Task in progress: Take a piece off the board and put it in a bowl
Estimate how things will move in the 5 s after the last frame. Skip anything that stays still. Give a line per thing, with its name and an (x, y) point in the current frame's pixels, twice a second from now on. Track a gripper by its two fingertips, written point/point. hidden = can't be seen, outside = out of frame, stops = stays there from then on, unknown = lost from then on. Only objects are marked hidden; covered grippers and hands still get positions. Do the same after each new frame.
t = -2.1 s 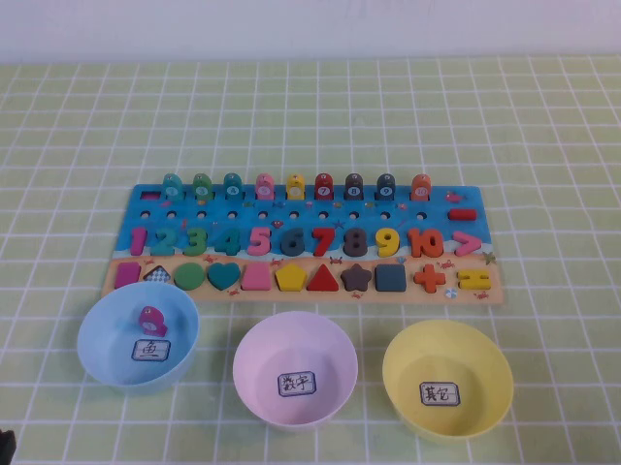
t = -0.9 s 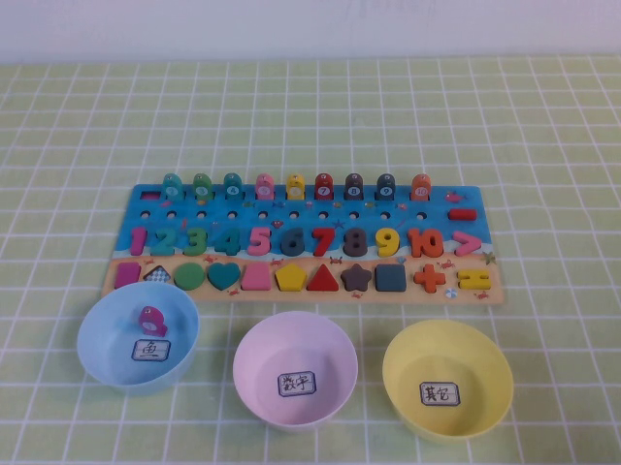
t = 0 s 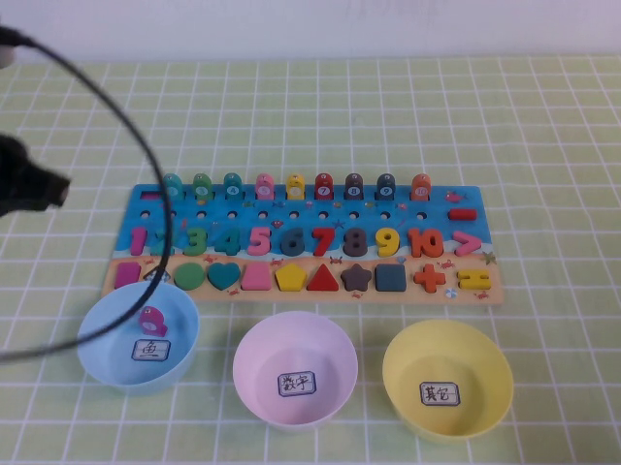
teal number 4 piece: (227, 242) (227, 242) (227, 242) (227, 242) (227, 242) (227, 242) (227, 242) (227, 242) (227, 242) (224, 236) (207, 173)
robot's left gripper: (37, 192)/(37, 192) (208, 175)/(208, 175) (210, 194)/(214, 195) (195, 232)/(225, 240) (210, 240)/(239, 245) (215, 234)/(244, 238) (216, 234)/(245, 238) (215, 234)/(244, 237) (215, 241)/(244, 245) (219, 235)/(238, 237) (201, 165)/(221, 170)

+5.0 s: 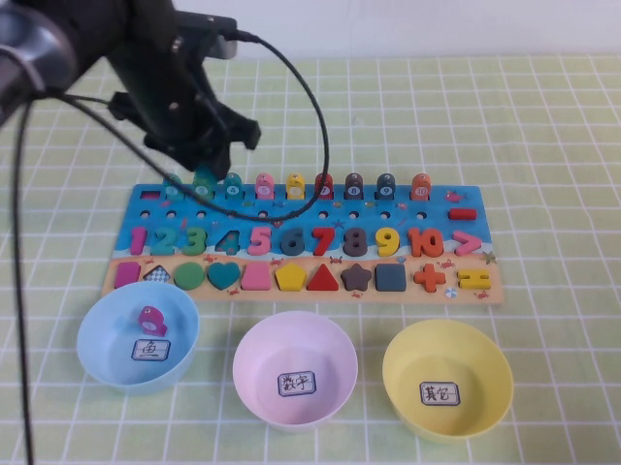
teal number 4 piece: (207, 173) hidden hidden hidden hidden (295, 375) stops
robot's left gripper: (201, 165)/(221, 170) (198, 283)/(220, 295) (250, 293)/(272, 308) (263, 327)/(284, 340) (278, 345)/(299, 357) (288, 365)/(307, 377) (284, 347)/(318, 369) (193, 162)/(196, 164) (81, 316)/(81, 317) (58, 321)/(59, 321) (8, 379)/(9, 379)

